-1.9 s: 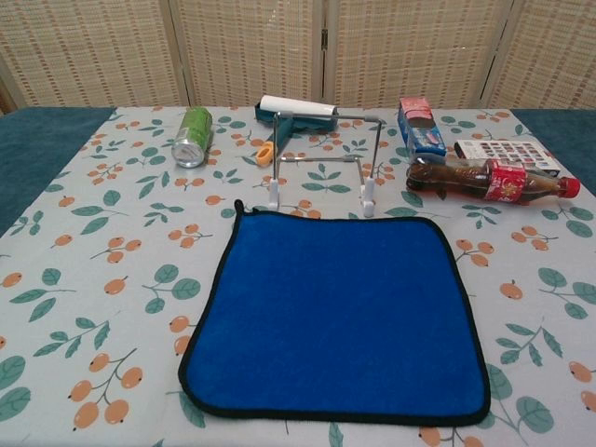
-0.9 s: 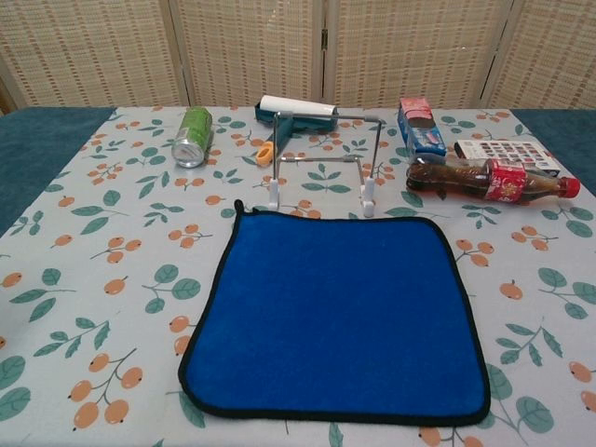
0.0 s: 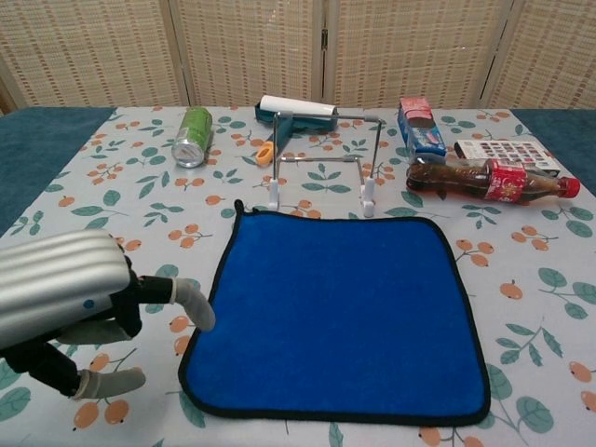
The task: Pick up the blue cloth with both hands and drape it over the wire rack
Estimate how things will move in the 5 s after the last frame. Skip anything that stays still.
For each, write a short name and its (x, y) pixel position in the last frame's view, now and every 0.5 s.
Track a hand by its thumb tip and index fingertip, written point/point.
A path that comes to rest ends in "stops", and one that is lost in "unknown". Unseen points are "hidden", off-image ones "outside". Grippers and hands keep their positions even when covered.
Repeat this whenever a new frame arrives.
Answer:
left robot hand: (143, 377)/(209, 327) (169, 392)/(213, 358) (183, 402)/(213, 379) (185, 405)/(205, 388) (196, 400)/(205, 392) (199, 386)/(208, 379) (202, 380)/(210, 372) stops
right robot hand: outside outside outside outside outside (594, 303)/(556, 221) (525, 372)/(467, 315) (504, 408)/(456, 358) (498, 426)/(450, 378) (489, 426)/(444, 381) (469, 413)/(435, 373)

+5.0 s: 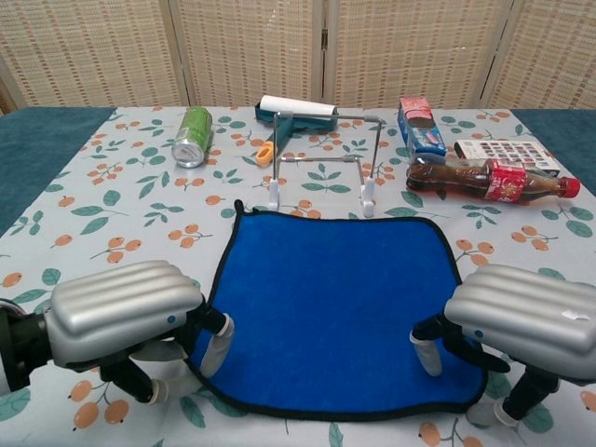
blue cloth with dark underside: (337, 317) (333, 310) (335, 292) (333, 244) (345, 187) (353, 156) (352, 137) (335, 122) (321, 114) (319, 116) (305, 149)
left robot hand: (199, 382)/(206, 374) (198, 378)/(205, 370) (210, 324)/(214, 316) (241, 197)/(245, 189) (265, 108)/(268, 100) (275, 59)/(277, 50) (264, 35)/(264, 26) (235, 20)/(235, 10) (221, 20)/(218, 10) (224, 33)/(223, 22) (228, 51)/(233, 31)
right robot hand: (469, 413)/(435, 373) (444, 379)/(431, 359) (436, 345)/(426, 326) (418, 226)/(415, 209) (431, 136)/(430, 116) (442, 94)/(444, 71) (440, 63)/(443, 40) (413, 42)/(416, 20) (399, 42)/(402, 20) (398, 46)/(399, 26) (399, 88)/(375, 2)

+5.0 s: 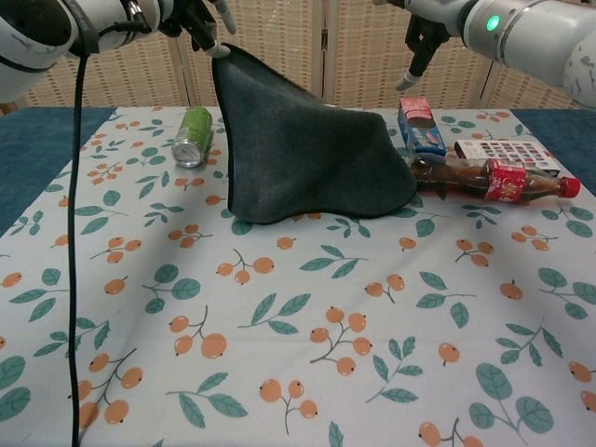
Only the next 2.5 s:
blue cloth with dark underside: (305, 149) (315, 156) (321, 160) stops
left robot hand: (228, 51)/(233, 31) (230, 59)/(224, 19) (198, 74)/(191, 13) (125, 102)/(129, 23) outside outside
right robot hand: (399, 88)/(375, 2) (419, 88)/(392, 2) (460, 97)/(428, 20) (526, 115)/(495, 62) outside outside

